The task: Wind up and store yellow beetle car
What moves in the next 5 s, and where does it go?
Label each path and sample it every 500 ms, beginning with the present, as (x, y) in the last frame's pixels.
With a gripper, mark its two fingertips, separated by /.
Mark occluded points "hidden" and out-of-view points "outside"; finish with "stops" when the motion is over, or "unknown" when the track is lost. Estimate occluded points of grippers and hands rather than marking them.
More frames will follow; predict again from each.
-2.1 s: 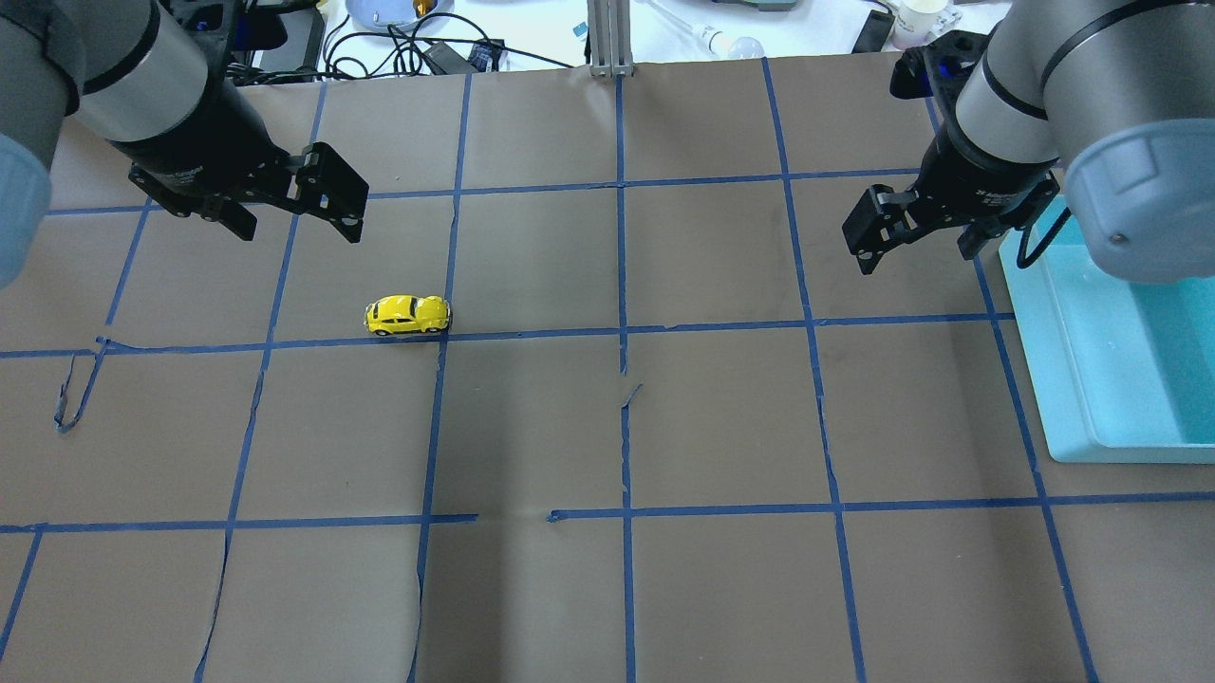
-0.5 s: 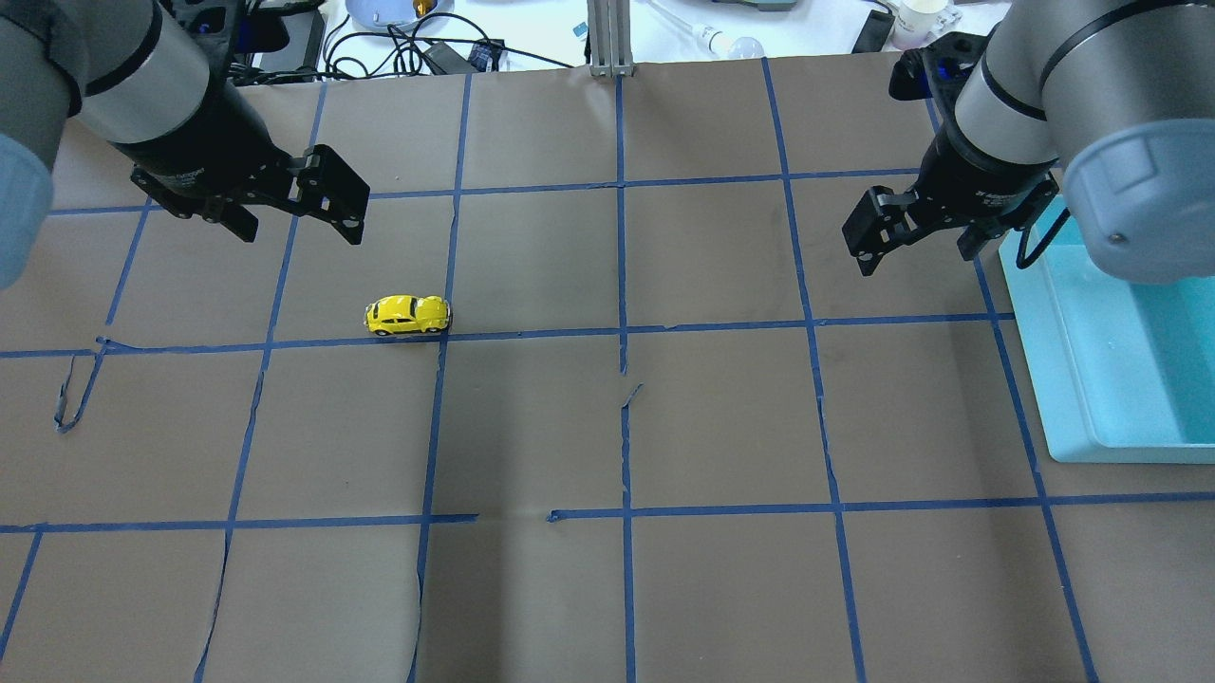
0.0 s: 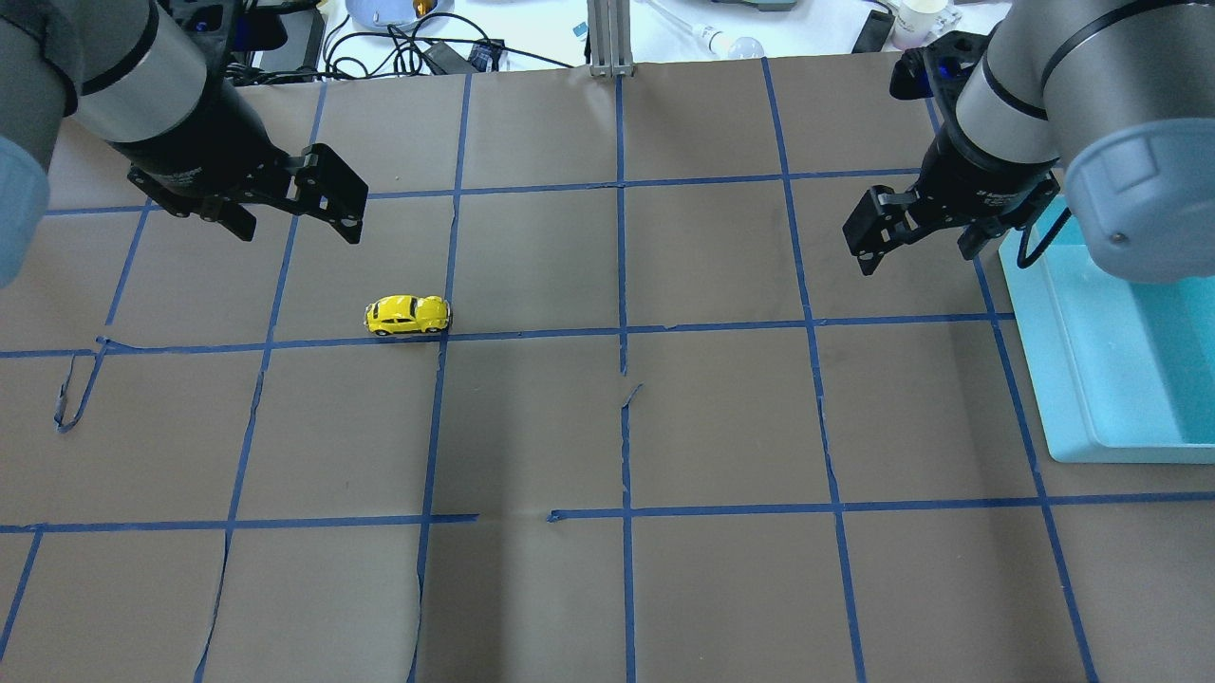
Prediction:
robot's left gripper: (257, 233)/(355, 234) (256, 234)/(354, 234) (256, 235)/(354, 236) (287, 234)/(368, 253) (352, 236)/(392, 283) (396, 256)/(395, 314) (402, 259)/(396, 317) (403, 259)/(397, 318) (400, 272)/(395, 326) (401, 281)/(397, 330) (405, 292)/(401, 327)

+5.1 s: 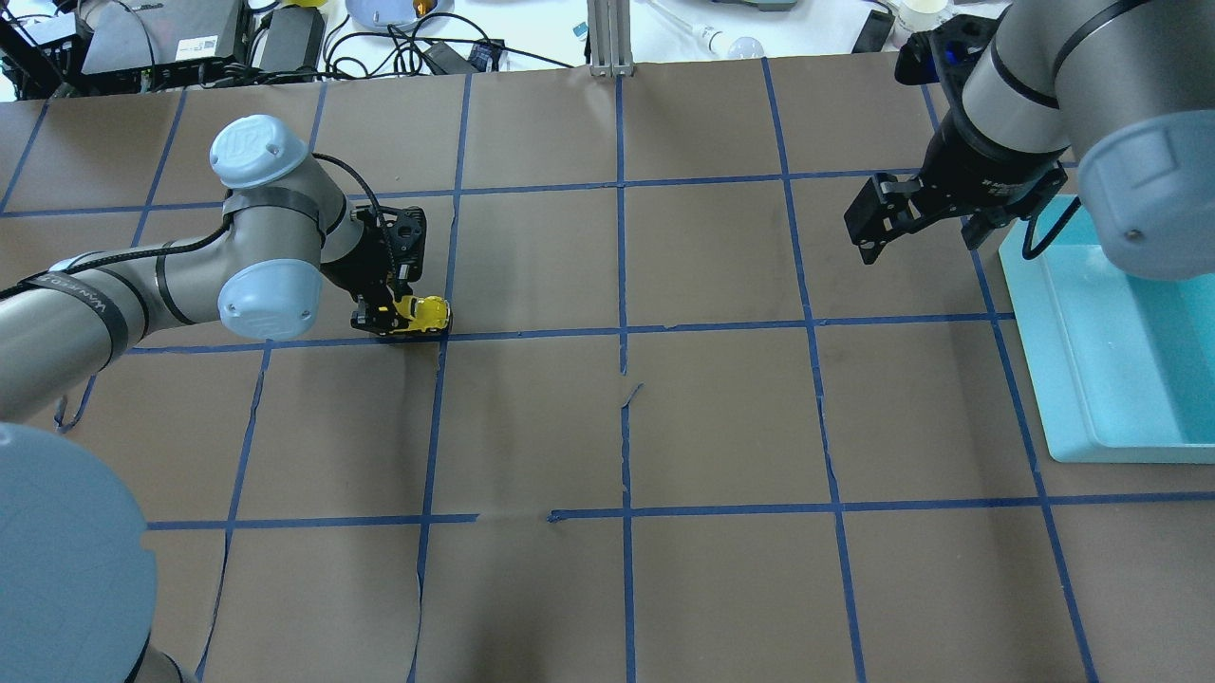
yellow beetle toy car: (408, 315) (408, 315) (400, 313) (384, 313) (366, 313) (346, 315) (339, 315) (335, 315) (389, 313) (559, 306) (729, 299)
robot's left gripper: (405, 294)/(402, 326) (405, 299)/(402, 323) (398, 298)/(395, 322) (382, 297)/(380, 321) (361, 298)/(358, 322) (342, 298)/(337, 323) (328, 300)/(323, 324) (323, 300)/(318, 325) (323, 285)/(313, 333) stops

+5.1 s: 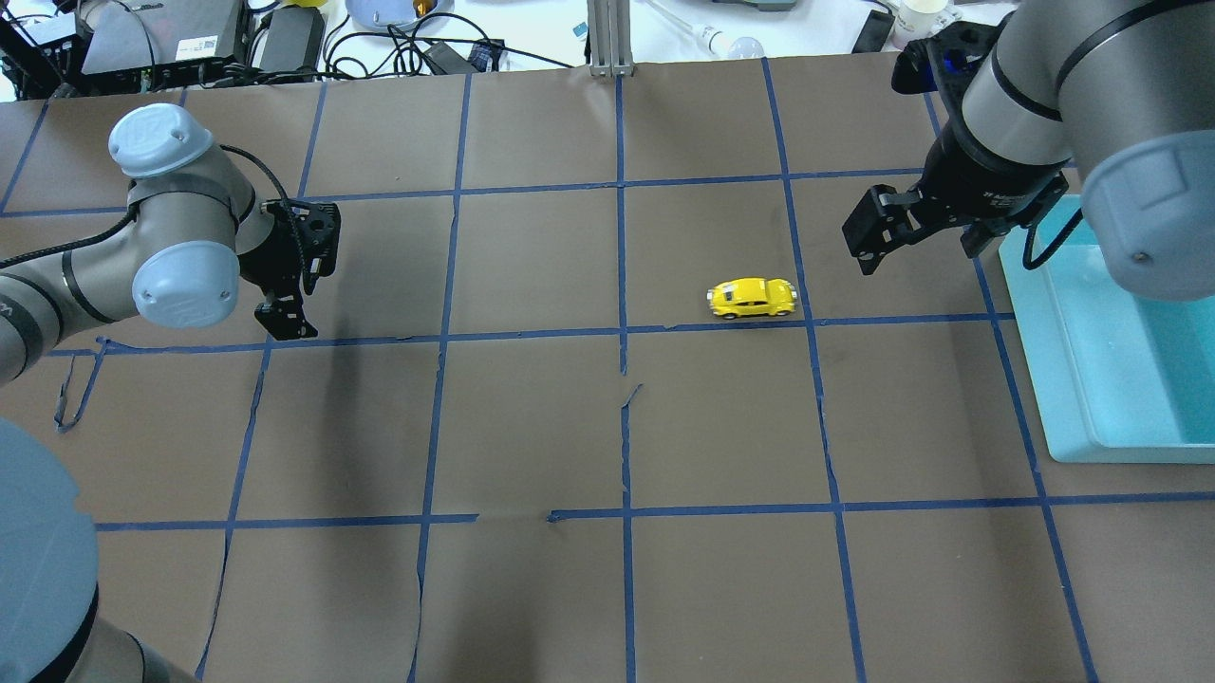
yellow beetle toy car: (752, 298) (821, 294) (891, 290) (960, 286) (961, 286) (961, 286) (961, 286) (961, 286) (961, 286) (962, 281) (965, 272)
robot's left gripper: (318, 276)/(311, 333) (328, 249)/(352, 302) (311, 215)/(379, 251) (288, 229)/(375, 259) (278, 247)/(367, 273) (278, 228)/(374, 229) (276, 230)/(375, 221) (276, 240)/(376, 231) (278, 247)/(378, 239) stops
robot's right gripper: (867, 266)/(962, 250) (868, 265)/(963, 250) (868, 265)/(963, 250) (870, 268)/(962, 249) (901, 288)/(983, 257) (936, 306)/(986, 252) (969, 306)/(979, 241) (983, 288)/(977, 224) (973, 298)/(964, 237) (964, 302)/(954, 244) (965, 291)/(958, 259)

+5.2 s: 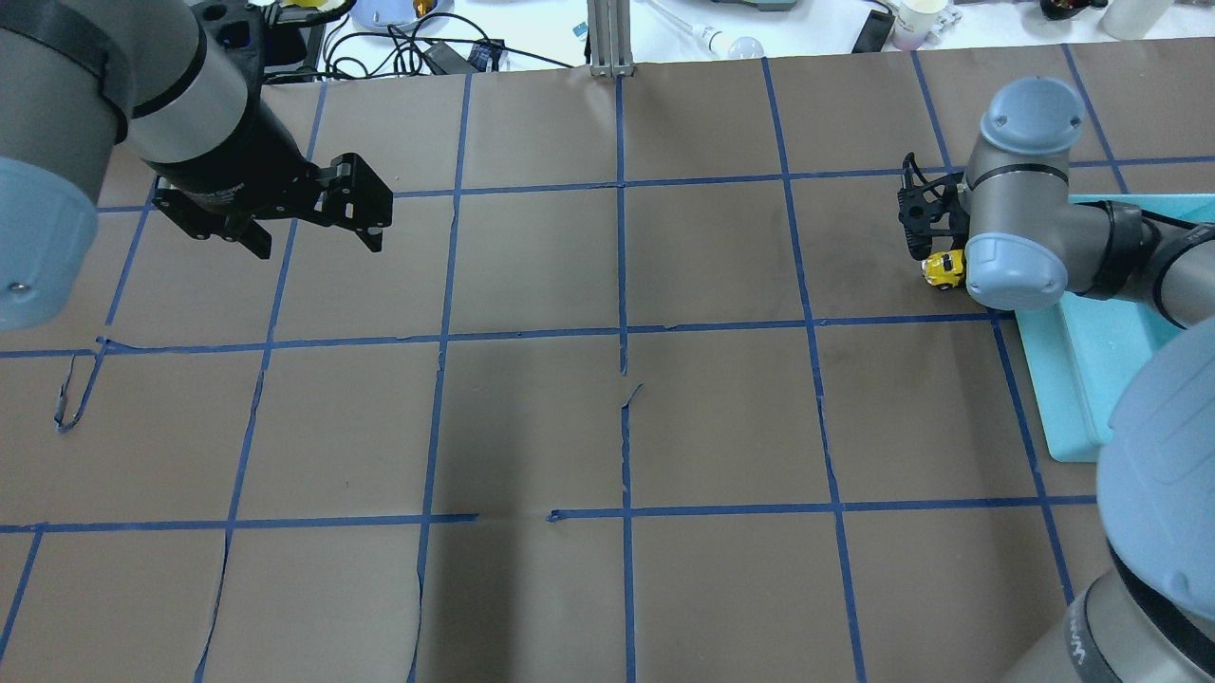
yellow beetle toy car: (966, 268) (956, 245) (960, 223) (1109, 216) (1163, 274) (1138, 313) (1122, 331) (1109, 347) stops
robot's left gripper: (274, 250)/(375, 242) (277, 263)/(377, 255) (281, 286)/(381, 279) (272, 255)/(372, 245) (265, 223)/(367, 213) (275, 212)/(374, 203) stops
robot's right gripper: (968, 281)/(961, 253) (940, 260)/(932, 231) (959, 236)/(948, 205) (1114, 230)/(1103, 198) (1174, 284)/(1162, 254) (1141, 322)/(1129, 295) (1130, 344)/(1118, 314) (1162, 330)/(1145, 271) (1179, 316)/(1205, 253) (1123, 265)/outside (945, 248)/(1051, 243)

